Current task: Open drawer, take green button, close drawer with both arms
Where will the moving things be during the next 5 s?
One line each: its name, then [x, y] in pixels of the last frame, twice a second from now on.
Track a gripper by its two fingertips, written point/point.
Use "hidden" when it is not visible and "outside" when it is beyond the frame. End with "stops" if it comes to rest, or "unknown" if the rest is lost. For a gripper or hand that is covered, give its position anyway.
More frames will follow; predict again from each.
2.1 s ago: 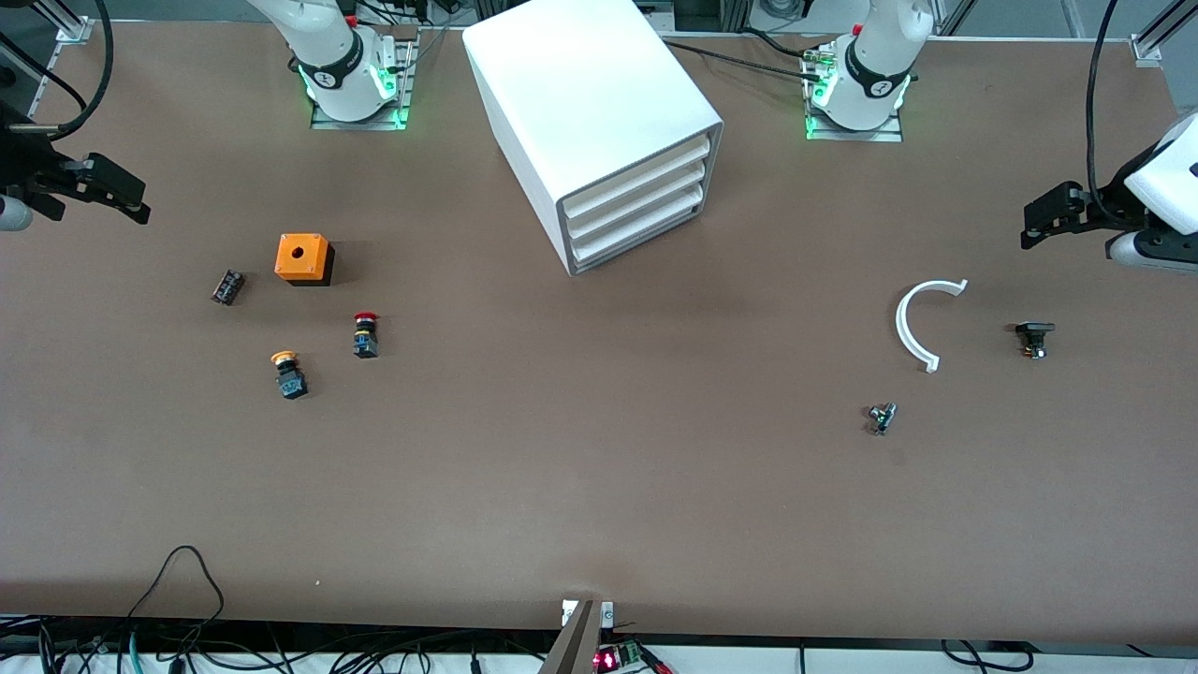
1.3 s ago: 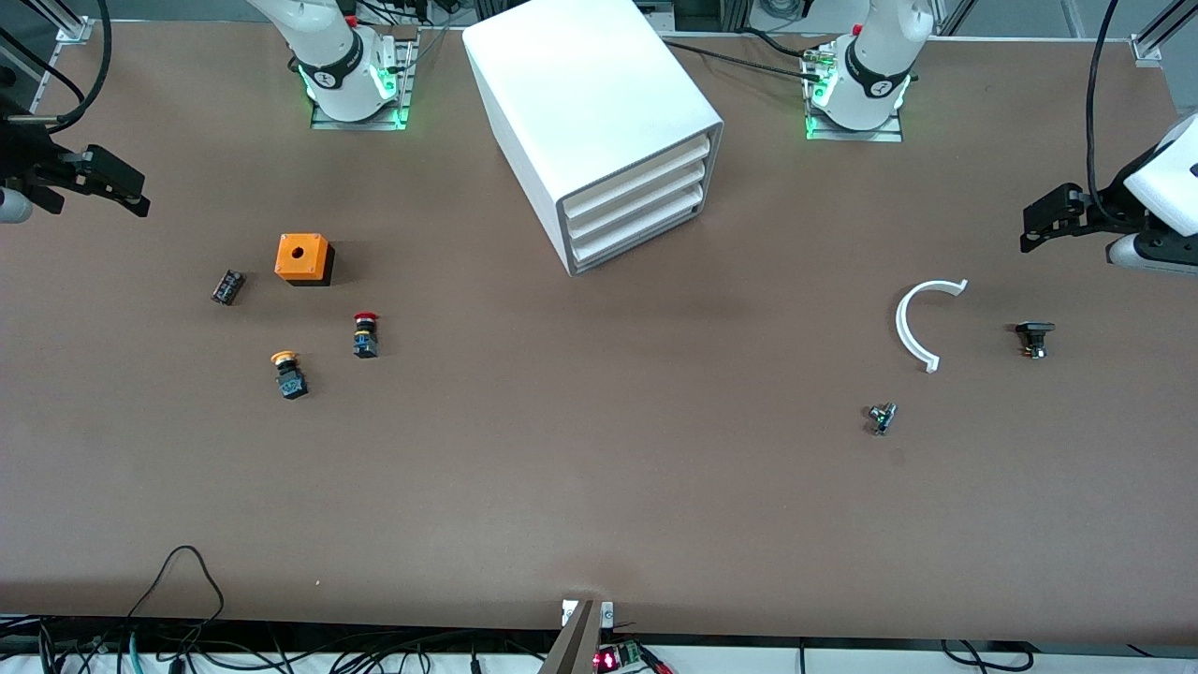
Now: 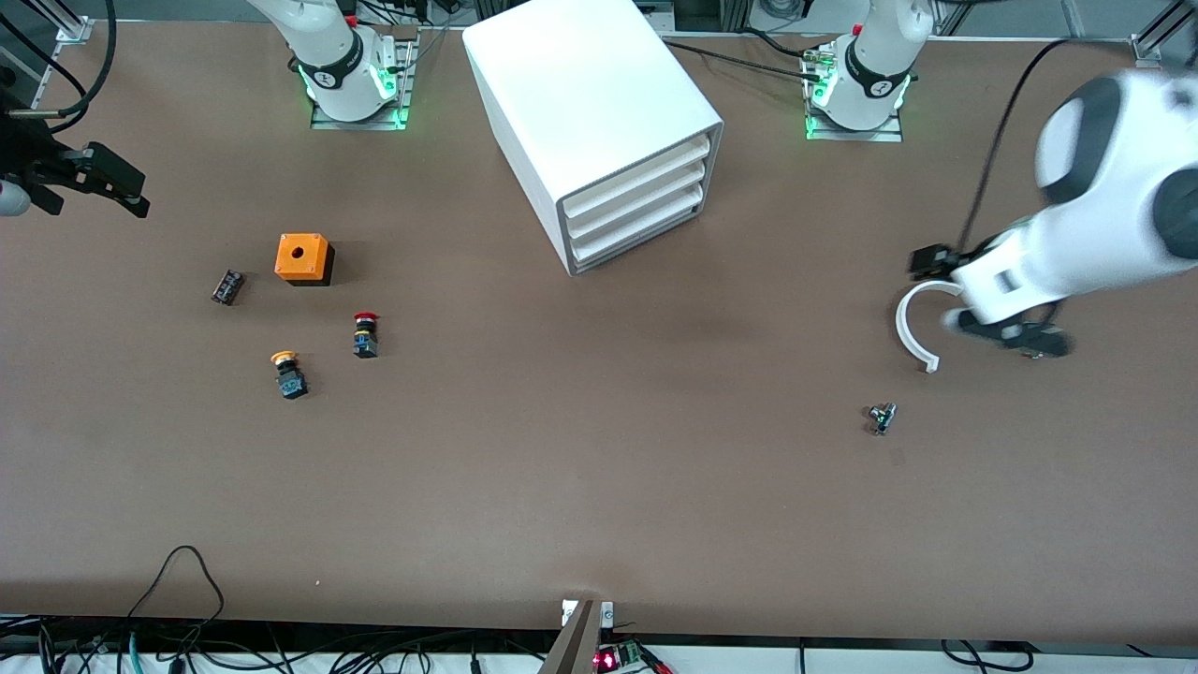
white drawer: [608, 176] [608, 176] [608, 176] [613, 183] [634, 215] [656, 247] [668, 266] stops
robot's left gripper: [917, 274]/[981, 290] [769, 275]/[809, 290] [703, 232]/[734, 247] [657, 206]/[683, 220] [665, 208]/[674, 213] [705, 264]/[714, 269] [729, 311]/[750, 322] [815, 338]/[860, 361] [957, 274]/[1022, 301] [1022, 241]/[1102, 259] [1046, 242]/[1126, 255]
robot's right gripper: [63, 208]/[142, 211] [70, 198]/[149, 201] [78, 200]/[156, 202] [100, 219]/[174, 221] [193, 268]/[259, 263] [261, 300]/[323, 289] [378, 315]/[435, 292] [513, 323]/[557, 282] [621, 316]/[628, 261] [670, 319]/[661, 268] [675, 321]/[662, 275]

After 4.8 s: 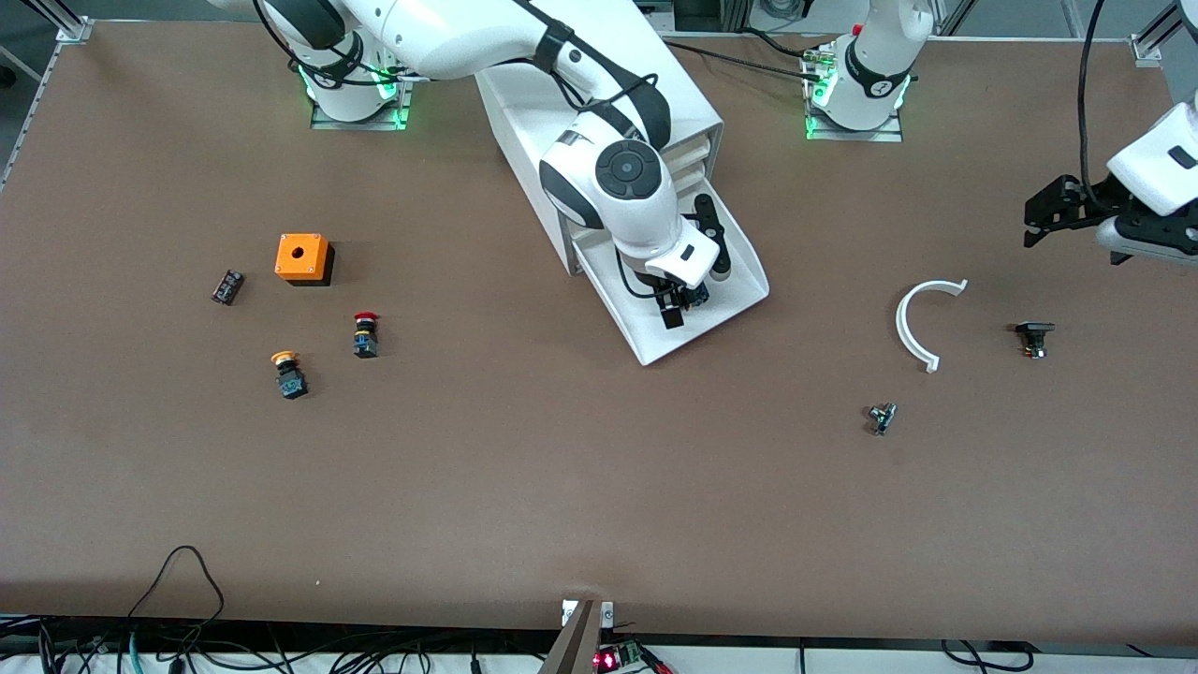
white drawer: [668, 266] [668, 266] [668, 266] [668, 266] [668, 266] [668, 266] [668, 266] [668, 266] [668, 266] [668, 266] [653, 242]
green push button: [683, 296] [683, 296] [683, 296] [683, 296] [683, 296] [672, 300] [564, 351] [475, 336] [411, 327] [400, 317] [408, 317]
robot's left gripper: [1029, 242]/[1109, 257] [1043, 243]/[1123, 257] [1045, 244]/[1127, 258] [1046, 241]/[1127, 255] [1044, 239]/[1126, 254] [1043, 239]/[1125, 254] [1039, 246]/[1121, 261] [898, 309]/[966, 309] [780, 367]/[832, 354] [737, 357]/[782, 340] [656, 285]/[704, 280]
robot's right gripper: [673, 320]/[661, 272] [679, 319]/[665, 274] [686, 321]/[671, 278] [687, 310]/[677, 285] [688, 309]/[680, 289] [675, 319]/[671, 296] [570, 361]/[585, 338] [462, 366]/[487, 353] [390, 326]/[416, 325] [387, 313]/[411, 313] [395, 316]/[419, 316]

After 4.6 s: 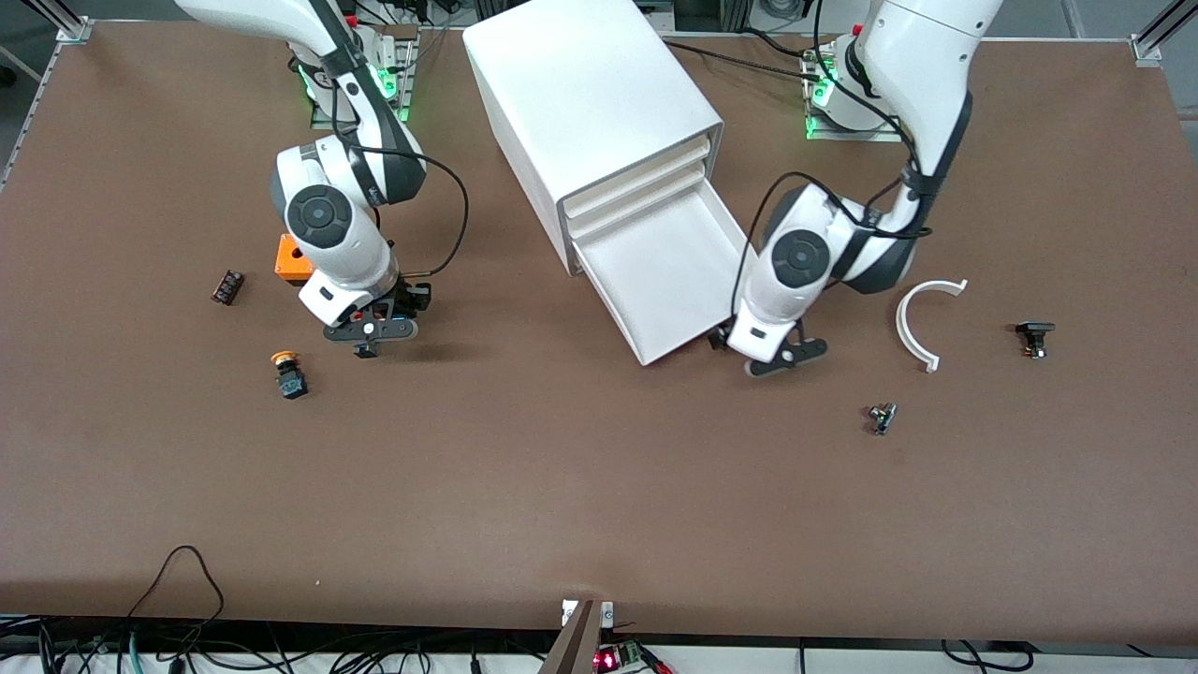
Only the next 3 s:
white drawer: [668, 266] [648, 235] [627, 205] [608, 176] stops
green push button: [401, 315] [410, 318] [420, 322] [429, 326] stops
robot's left gripper: [725, 346]/[770, 330] [645, 268]/[692, 266] [631, 239]/[679, 240] [676, 290]/[729, 286] [836, 305]/[901, 311] [1020, 243]/[1100, 260] [1029, 228]/[1109, 246]
robot's right gripper: [386, 314]/[410, 313] [402, 320]/[425, 320] [411, 329]/[437, 328] [379, 333]/[434, 337] [293, 331]/[359, 344] [97, 297]/[169, 318] [33, 246]/[114, 255]

